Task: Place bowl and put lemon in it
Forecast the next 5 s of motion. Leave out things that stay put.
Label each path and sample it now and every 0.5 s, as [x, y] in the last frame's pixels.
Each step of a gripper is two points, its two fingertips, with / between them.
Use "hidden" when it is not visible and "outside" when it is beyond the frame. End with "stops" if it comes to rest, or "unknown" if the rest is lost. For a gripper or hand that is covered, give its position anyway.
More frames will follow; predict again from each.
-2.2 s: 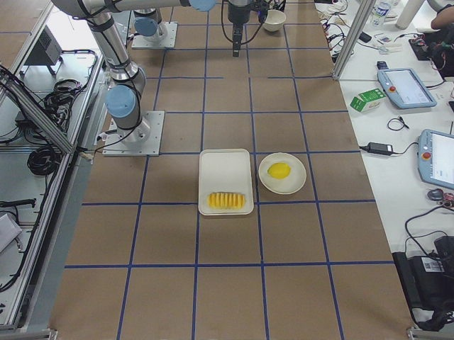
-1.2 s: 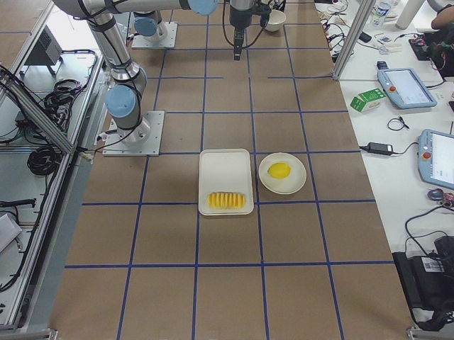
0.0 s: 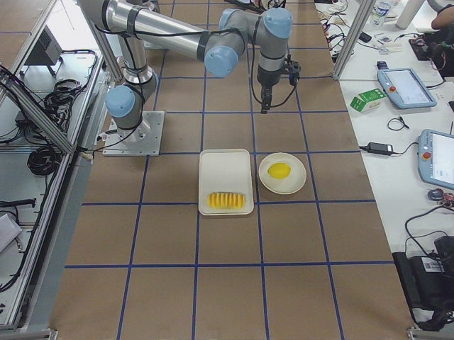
yellow lemon: [279, 171] [279, 171] [279, 171] [279, 171] [279, 171] [279, 170] [277, 161] [275, 145] [273, 123] [270, 100] [266, 84]
robot's left gripper: outside outside outside/[266, 1] [267, 1]/[268, 8] [267, 4]/[269, 11] [269, 8]/[271, 15] [269, 13]/[270, 20] [269, 18]/[270, 20] [271, 17]/[271, 17] [274, 16]/[274, 16] [274, 29]/[274, 29]
robot's right gripper: [264, 96]/[264, 113] [278, 118]/[281, 135] [278, 140]/[281, 159] [279, 153]/[280, 171] [278, 159]/[279, 177] [277, 166]/[278, 177] [277, 163]/[278, 175] [273, 136]/[273, 148] [269, 109]/[268, 120] [268, 94]/[266, 104] [266, 75]/[263, 85]

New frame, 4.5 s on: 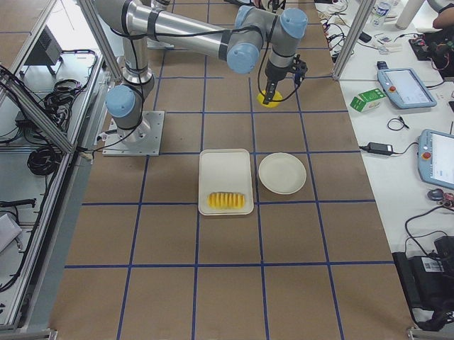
yellow lemon: [270, 98] [266, 83] [264, 72] [266, 71] [267, 69] [265, 66] [262, 63] [258, 64] [254, 67] [251, 70] [250, 70]
white bowl: hidden hidden [270, 47] [261, 56] [253, 66] stops
robot's left gripper: [274, 16]/[274, 16] [274, 30]/[274, 30] [268, 53]/[268, 53] [259, 60]/[259, 60] [254, 61]/[254, 61] [252, 62]/[252, 62] [258, 49]/[259, 54] [259, 20]/[262, 26] outside outside outside
robot's right gripper: [268, 93]/[266, 103] [266, 75]/[263, 84] [261, 65]/[258, 74] [261, 61]/[258, 70] [265, 65]/[263, 74] [264, 61]/[262, 70] [260, 59]/[259, 68] [255, 57]/[255, 65] [250, 61]/[250, 69] [249, 62]/[249, 71] [253, 55]/[253, 67]

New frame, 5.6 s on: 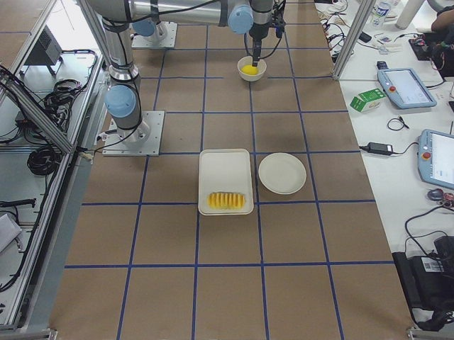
robot's right gripper: [254, 53]/[254, 66] [238, 43]/[235, 56] stops

